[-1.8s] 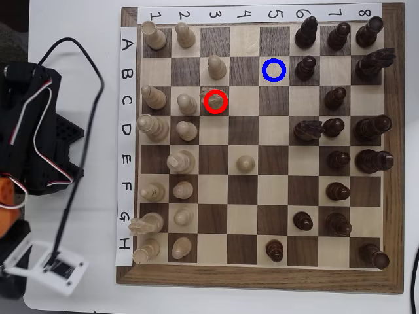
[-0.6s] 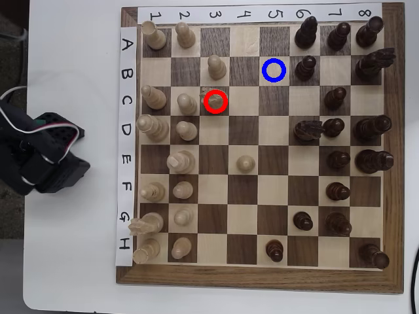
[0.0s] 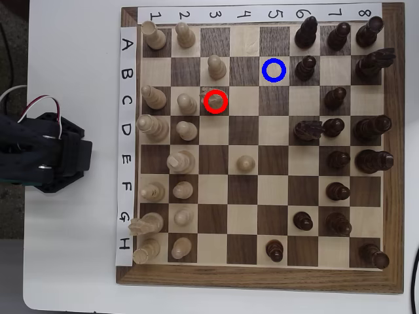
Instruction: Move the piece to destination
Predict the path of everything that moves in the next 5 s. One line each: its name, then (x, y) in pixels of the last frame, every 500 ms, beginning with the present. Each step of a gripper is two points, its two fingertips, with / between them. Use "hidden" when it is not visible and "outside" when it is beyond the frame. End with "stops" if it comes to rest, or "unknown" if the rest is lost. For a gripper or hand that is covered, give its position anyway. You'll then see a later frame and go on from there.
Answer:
gripper: (74, 158)/(74, 158) (108, 92)/(108, 92) (149, 86)/(149, 87) (180, 92)/(186, 114) (191, 78)/(202, 109) (204, 71)/(209, 105) (202, 72)/(207, 101) (219, 78)/(222, 109) (218, 83)/(220, 111) (211, 79)/(215, 105) (217, 79)/(220, 106)

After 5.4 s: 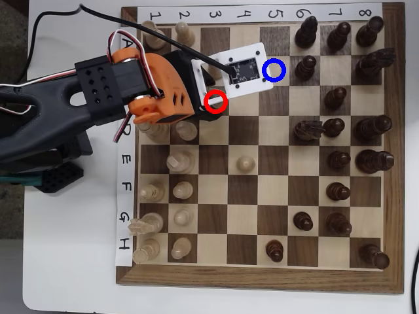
white knight: (213, 99) (213, 98) (213, 97) (214, 94) (217, 92) (218, 93) (220, 94) (222, 94) (223, 94) (221, 95) (217, 97)
gripper: (220, 84)/(222, 108) (219, 86)/(221, 105) (214, 89)/(216, 108) (217, 88)/(219, 106) (217, 89)/(218, 98) (227, 85)/(230, 114) (228, 82)/(231, 107) (231, 85)/(233, 108) (232, 86)/(233, 102) (229, 87)/(229, 88) (235, 84)/(238, 112)

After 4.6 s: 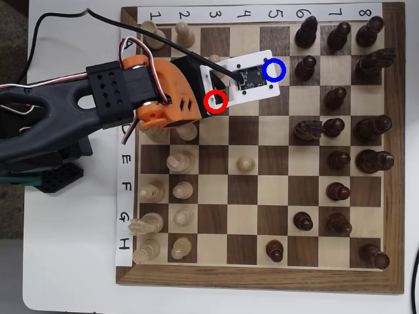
white knight: (219, 96) (216, 97) (215, 98) (214, 98) (214, 98) (223, 91) (228, 63) (244, 50) (256, 57) (262, 60) (268, 62)
gripper: (229, 87)/(229, 88) (231, 83)/(234, 112) (217, 89)/(220, 113) (214, 90)/(215, 106) (211, 92)/(212, 105) (225, 85)/(226, 99) (240, 59)/(242, 74) (252, 44)/(256, 58) (265, 50)/(268, 64) (276, 57)/(280, 71) (281, 57)/(285, 70)

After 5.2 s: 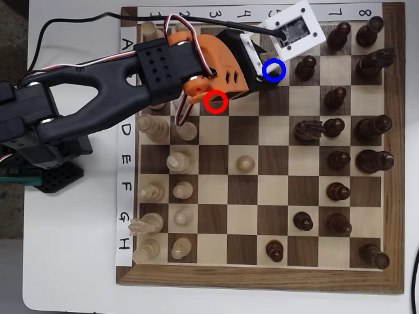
gripper: (279, 57)/(283, 69) (276, 54)/(281, 66) (281, 54)/(285, 64) (270, 62)/(283, 94) (257, 49)/(278, 90) (251, 101)/(255, 109) (109, 308)/(109, 308) outside (44, 301)/(44, 301) (60, 269)/(60, 269) (63, 263)/(63, 263)

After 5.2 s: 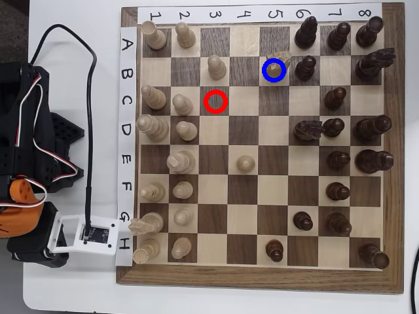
gripper: (64, 260)/(64, 260) (61, 263)/(61, 263) (57, 265)/(57, 265) (57, 265)/(57, 265) (61, 265)/(61, 265) stops

